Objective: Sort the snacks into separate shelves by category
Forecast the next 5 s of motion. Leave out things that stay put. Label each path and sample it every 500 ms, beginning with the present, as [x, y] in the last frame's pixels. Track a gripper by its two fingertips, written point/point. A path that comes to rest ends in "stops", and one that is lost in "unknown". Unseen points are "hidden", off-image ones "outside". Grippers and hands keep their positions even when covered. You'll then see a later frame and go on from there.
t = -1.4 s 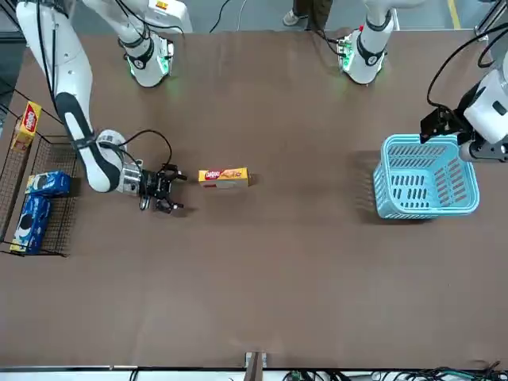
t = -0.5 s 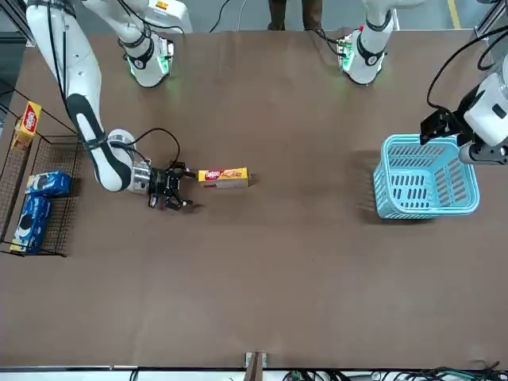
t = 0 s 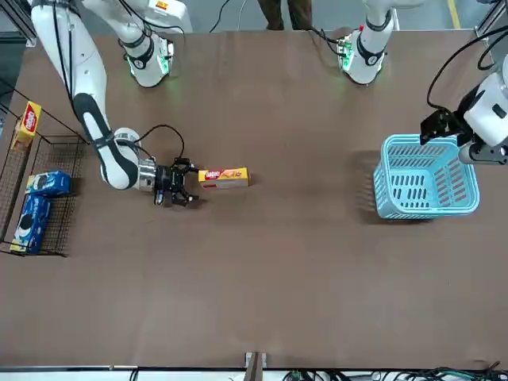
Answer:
yellow and red snack box: [224, 178] [224, 178] [224, 178] [222, 177] [212, 175] [203, 172] [180, 171] [139, 173] [96, 175] hidden hidden
left gripper: [198, 170]/[198, 198] [200, 172]/[200, 195] [201, 174]/[202, 191] [200, 176]/[202, 189] [191, 177]/[194, 187] [182, 178]/[185, 186] [162, 179]/[165, 184] [127, 179]/[130, 183] [98, 176]/[97, 182] [71, 177]/[69, 185] [46, 182]/[44, 190]

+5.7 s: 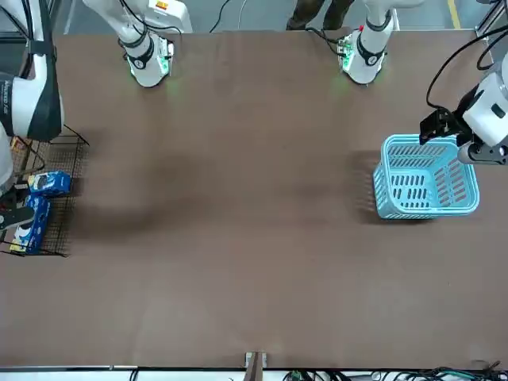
left gripper: [11, 189]/[9, 197] [6, 189]/[5, 197] [2, 190]/[1, 198] [2, 191]/[1, 199] [4, 191]/[1, 199] [17, 191]/[16, 201] [33, 191]/[35, 203] [54, 192]/[56, 205] [72, 188]/[72, 202] [59, 168]/[60, 182] [42, 150]/[44, 165]
right gripper: [421, 144]/[459, 145] [421, 144]/[459, 145] [421, 144]/[459, 145] [421, 144]/[459, 145] [421, 144]/[459, 145] [422, 144]/[460, 145] [423, 144]/[461, 145] [427, 152]/[466, 153] [432, 166]/[471, 168] stops

